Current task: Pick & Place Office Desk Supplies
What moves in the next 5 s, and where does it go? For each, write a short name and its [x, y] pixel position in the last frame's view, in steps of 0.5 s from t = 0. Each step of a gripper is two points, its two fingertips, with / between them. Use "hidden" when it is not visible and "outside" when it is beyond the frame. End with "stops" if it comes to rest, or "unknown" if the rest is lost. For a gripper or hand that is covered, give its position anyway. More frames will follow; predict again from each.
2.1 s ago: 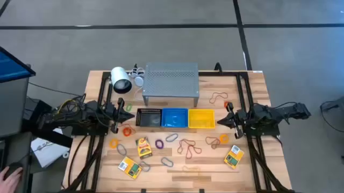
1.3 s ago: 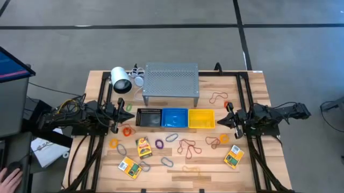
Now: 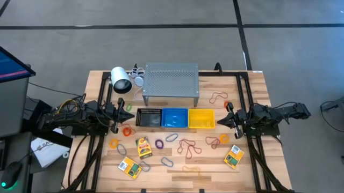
robot's left gripper: [135, 116]/[135, 116] [135, 116]/[135, 116] [134, 115]/[134, 115] [133, 114]/[133, 114] [132, 113]/[132, 113] [130, 112]/[130, 112] [130, 111]/[129, 112] [128, 110]/[128, 110] [136, 112]/[136, 112] [139, 113]/[139, 113] [139, 113]/[139, 113]
robot's right gripper: [217, 122]/[217, 122] [217, 122]/[217, 122] [217, 122]/[217, 122] [223, 117]/[223, 117] [221, 118]/[221, 118] [219, 120]/[219, 120] [222, 117]/[222, 117] [219, 104]/[219, 104] [217, 94]/[217, 93] [218, 96]/[222, 91] [219, 98]/[223, 92]

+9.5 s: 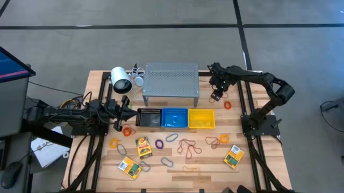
red rubber band: [218, 97] [218, 97] [218, 97] [218, 97] [218, 97] [218, 97] [218, 96] [217, 90] [216, 84] [207, 86] [192, 94]
robot's right gripper: [216, 95]/[220, 90] [217, 97]/[220, 92] [217, 96]/[219, 91] [218, 100]/[220, 95] [219, 99]/[220, 96] [220, 97]/[220, 97] [221, 92]/[221, 92] [222, 86]/[222, 86] [219, 80]/[219, 80] [209, 77]/[209, 77] [192, 88]/[192, 88]

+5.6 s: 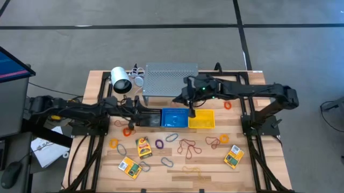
red rubber band: [174, 104] [170, 107] [166, 111] [165, 112] [166, 112] [164, 112] [161, 111] [156, 109] [153, 109] [157, 111] [161, 114]
robot's left gripper: [153, 111]/[152, 117] [163, 109]/[162, 115] [171, 109]/[170, 116] [174, 109]/[173, 115] [174, 112]/[174, 112] [174, 112]/[174, 112] [171, 112]/[171, 112] [159, 105]/[159, 105] [159, 108]/[159, 108] [166, 111]/[166, 111] [169, 110]/[169, 110]
robot's right gripper: [172, 102]/[172, 102] [168, 106]/[168, 106] [166, 107]/[166, 107] [166, 109]/[166, 109] [166, 109]/[166, 109] [166, 111]/[166, 107] [168, 110]/[167, 99] [185, 107]/[183, 96] [202, 113]/[201, 102] [209, 124]/[206, 113] [212, 128]/[208, 117]

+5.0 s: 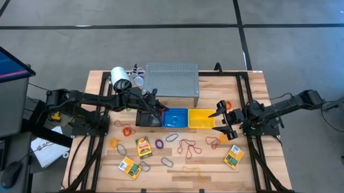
red rubber band: [161, 114] [159, 114] [163, 114] [168, 115] [173, 116] [174, 118] [175, 119] [178, 120] stops
robot's left gripper: [169, 110]/[169, 110] [165, 109]/[165, 109] [166, 108]/[166, 109] [174, 110]/[174, 110] [178, 112]/[178, 112] [178, 113]/[178, 113] [178, 115]/[178, 115] [183, 119]/[183, 119] [181, 120]/[181, 120] [181, 120]/[181, 122] [180, 117]/[179, 123]
robot's right gripper: [212, 128]/[208, 117] [207, 129]/[204, 118] [205, 129]/[202, 118] stops

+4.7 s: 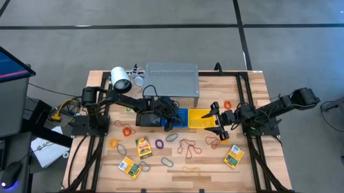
robot's left gripper: [181, 119]/[181, 123] [176, 119]/[176, 124] [170, 125]/[169, 130] [170, 118]/[170, 123] [164, 118]/[164, 123] [159, 115]/[158, 120] stops
robot's right gripper: [204, 128]/[201, 118] [204, 128]/[201, 118] [204, 128]/[201, 118] [204, 128]/[201, 118] [200, 119]/[200, 110] [207, 112]/[208, 103] [213, 105]/[217, 98] [219, 103]/[225, 98] [222, 105]/[229, 100] [224, 103]/[230, 99] [222, 108]/[229, 104]

